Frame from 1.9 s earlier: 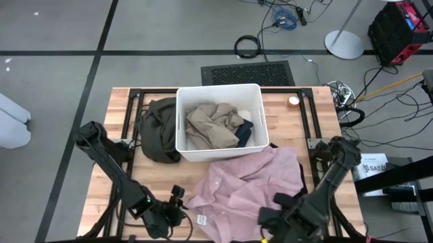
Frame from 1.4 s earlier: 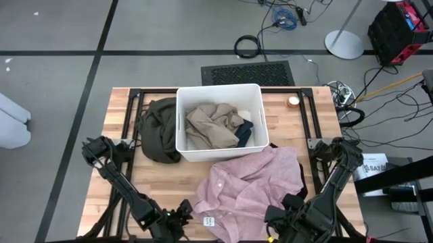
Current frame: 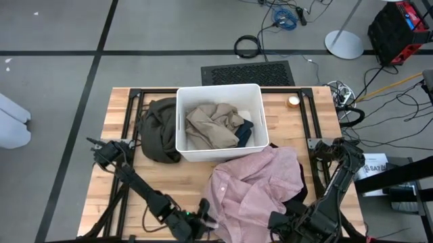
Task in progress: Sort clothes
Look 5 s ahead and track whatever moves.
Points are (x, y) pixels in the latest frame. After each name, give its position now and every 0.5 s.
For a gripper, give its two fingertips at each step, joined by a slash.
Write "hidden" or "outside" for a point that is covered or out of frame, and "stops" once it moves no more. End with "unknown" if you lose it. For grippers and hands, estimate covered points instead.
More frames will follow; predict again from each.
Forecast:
pink shirt: (252, 194) (256, 194) (256, 194) (256, 194) (255, 195) (246, 195) (218, 181) (202, 143) (210, 162) (217, 204) (212, 203)
robot's left gripper: (217, 223)/(214, 230) (206, 209)/(203, 214) (212, 202)/(209, 205) (218, 200)/(214, 203) (222, 203)/(222, 203) (199, 196)/(199, 197) (145, 133)/(145, 133) (55, 72)/(55, 72) (105, 123)/(105, 123) outside (169, 229)/(169, 229)
robot's right gripper: (283, 236)/(283, 236) (301, 242)/(301, 242) outside outside outside outside (271, 220)/(271, 220) (322, 133)/(322, 133) (306, 156)/(306, 156) outside (262, 214)/(262, 214)

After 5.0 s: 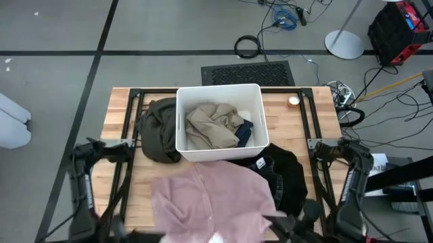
robot's left gripper: (166, 235)/(166, 235) (194, 167)/(194, 167) (182, 188)/(182, 188) (177, 199)/(177, 199) (176, 198)/(177, 204) (172, 193)/(173, 204) (153, 186)/(158, 193) (152, 171)/(156, 177) (154, 176)/(158, 182) (156, 182)/(159, 187) (170, 191)/(170, 191)
robot's right gripper: (263, 217)/(263, 217) (236, 186)/(236, 186) (250, 182)/(250, 182) (250, 197)/(251, 195) (258, 203)/(263, 193) (260, 208)/(266, 198) (254, 211)/(259, 200) (252, 214)/(256, 202) stops

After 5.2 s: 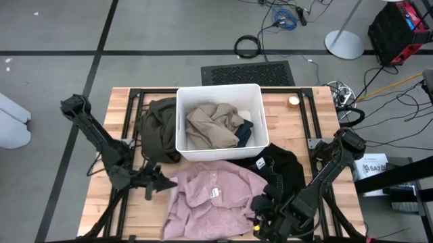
pink shirt: (215, 200) (223, 200) (227, 200) (229, 200) (232, 200) (234, 200) (235, 200) (235, 200) (235, 200) (231, 200) (230, 200)
robot's left gripper: (177, 185)/(177, 185) (202, 186)/(202, 186) (219, 187)/(219, 187) (218, 190)/(217, 192) (211, 186)/(210, 193) (211, 184)/(210, 191) (211, 184)/(210, 191) (211, 184)/(210, 191) (211, 184)/(210, 191) (211, 184)/(210, 191) (201, 177)/(200, 185)
robot's right gripper: (248, 217)/(252, 205) (217, 209)/(220, 196) (209, 198)/(214, 187) (213, 192)/(213, 192) (247, 192)/(247, 192) (265, 189)/(265, 189) (260, 195)/(265, 186) (262, 194)/(269, 184) (260, 191)/(263, 187) (254, 192)/(254, 192) (246, 199)/(246, 198)

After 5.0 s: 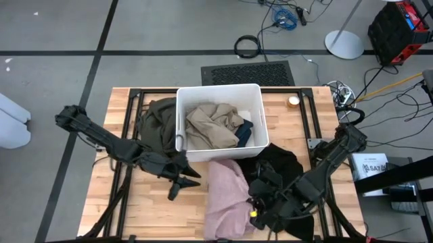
robot's left gripper: (201, 177)/(200, 185) (189, 162)/(188, 170) (199, 181)/(198, 190) (209, 192)/(208, 200) (214, 188)/(214, 196) (214, 187)/(214, 195) (215, 186)/(215, 194) (215, 187)/(214, 195) stops
robot's right gripper: (246, 199)/(246, 198) (244, 190)/(244, 190) (238, 192)/(238, 192) (227, 195)/(227, 193) (221, 201)/(221, 191) (232, 193)/(233, 183) (247, 192)/(249, 181) (244, 187)/(244, 184) (263, 173)/(263, 173) (295, 205)/(295, 205) (290, 190)/(291, 189)

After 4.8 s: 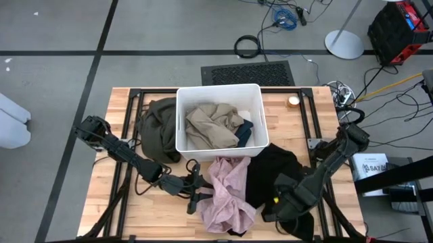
robot's left gripper: (216, 188)/(215, 196) (216, 190)/(215, 198) (216, 191)/(215, 199) (216, 191)/(215, 199) (216, 191)/(215, 199) (216, 191)/(215, 199) (216, 191)/(215, 199) (216, 191)/(215, 199) (216, 190)/(215, 199) (206, 195)/(205, 202) (203, 193)/(202, 201)
robot's right gripper: (298, 192)/(298, 192) (274, 177)/(278, 171) (264, 177)/(270, 169) (244, 187)/(250, 177) (222, 186)/(227, 177) (218, 181)/(222, 172) (216, 176)/(222, 167) (219, 181)/(231, 171) (220, 201)/(231, 190) (228, 198)/(236, 190) (230, 195)/(231, 194)

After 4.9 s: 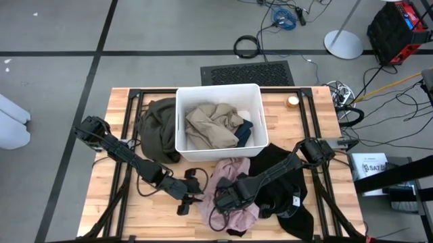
pink shirt: (229, 196) (229, 196) (228, 191) (225, 149) (222, 107) (213, 111) (209, 119) (212, 122) (218, 124) (219, 122) (218, 119)
white plastic bin: (222, 122) (222, 122) (222, 122) (222, 122) (222, 122) (222, 122) (222, 122) (227, 123) (233, 123) (233, 122) (230, 119)
robot's right gripper: (230, 196)/(233, 192) (227, 195)/(228, 194) (233, 185)/(233, 184) (233, 149)/(234, 147) (226, 93)/(227, 92) (204, 101)/(205, 100) (202, 121)/(202, 121) (221, 132)/(221, 131) (217, 130)/(218, 129) (212, 118)/(212, 118) (214, 120)/(214, 120)

